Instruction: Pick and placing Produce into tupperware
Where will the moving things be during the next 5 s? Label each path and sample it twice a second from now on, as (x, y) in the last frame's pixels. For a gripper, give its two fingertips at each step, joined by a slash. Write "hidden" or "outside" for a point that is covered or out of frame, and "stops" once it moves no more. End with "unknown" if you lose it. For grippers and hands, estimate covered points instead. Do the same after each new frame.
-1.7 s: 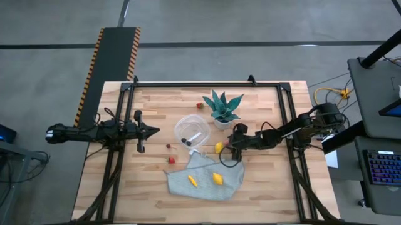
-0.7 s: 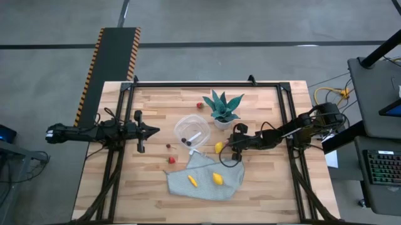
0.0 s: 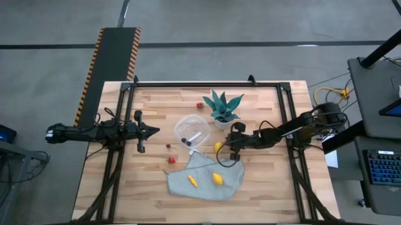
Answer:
pink raspberry: (225, 142) (224, 142) (223, 143) (221, 147) (211, 149) (196, 148) hidden hidden hidden hidden hidden
robot's right gripper: (225, 143)/(225, 139) (225, 141)/(225, 138) (223, 142)/(224, 138) (221, 149)/(221, 146) (211, 151)/(211, 148) (195, 148)/(195, 145) (193, 138)/(193, 136) (194, 140)/(193, 137) (194, 142)/(193, 138) stops

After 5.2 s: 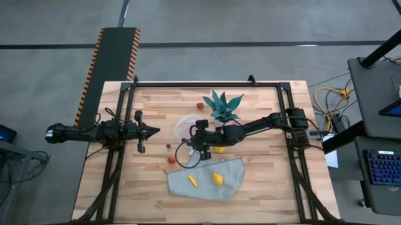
robot's right gripper: (194, 143)/(193, 137) (193, 141)/(193, 136) (203, 154)/(202, 147) (222, 165)/(218, 155) (220, 156)/(218, 147) (223, 152)/(220, 144) (222, 153)/(219, 145) (222, 157)/(218, 146) (221, 155)/(218, 144) stops

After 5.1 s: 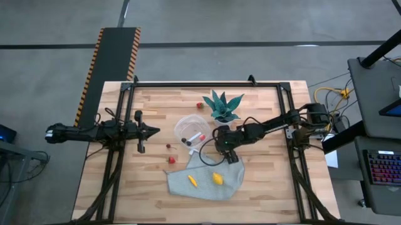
yellow lemon: (220, 149) (221, 149) (220, 149) (219, 150) (214, 154) (206, 160) (197, 154) (191, 143) (187, 136) hidden hidden
robot's right gripper: (221, 154)/(218, 144) (221, 154)/(218, 145) (219, 153)/(218, 145) (219, 153)/(218, 146) (215, 158)/(213, 151) (205, 164)/(203, 156) (196, 158)/(194, 150) (190, 148)/(188, 140) (187, 141)/(186, 134) (193, 140)/(192, 132) (193, 141)/(192, 133)

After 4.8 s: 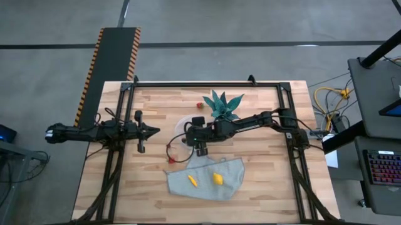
robot's right gripper: (193, 141)/(192, 133) (193, 142)/(192, 134) (193, 142)/(192, 133) (187, 140)/(187, 131) (192, 146)/(191, 136) (210, 136)/(211, 126) (225, 153)/(227, 142) (216, 175)/(219, 164) (216, 187)/(220, 178) (216, 185)/(220, 176) (215, 181)/(221, 170)

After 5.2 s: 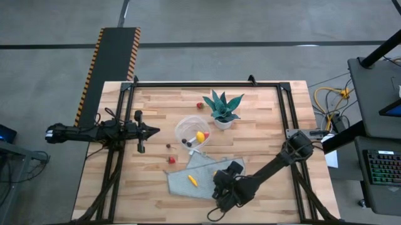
yellow lemon: (218, 177) (217, 177) (216, 177) (213, 176) (207, 171) hidden hidden hidden hidden hidden hidden
robot's right gripper: (216, 180)/(222, 170) (215, 180)/(221, 171) (215, 180)/(219, 173) (212, 180)/(216, 173) (205, 170)/(208, 163) (194, 150)/(197, 142) (190, 137)/(193, 130) (190, 133)/(191, 126) (189, 134)/(190, 126) (189, 137)/(190, 129) (192, 142)/(192, 135)

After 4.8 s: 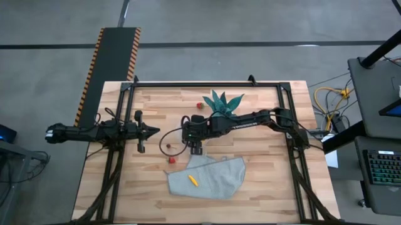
robot's right gripper: (189, 141)/(190, 134) (193, 143)/(193, 135) (191, 145)/(191, 137) (191, 145)/(191, 137) (186, 144)/(186, 135) (185, 152)/(185, 143) (188, 167)/(187, 156) (205, 174)/(203, 167) (242, 167)/(240, 163) (251, 140)/(251, 137) (249, 128)/(249, 126)

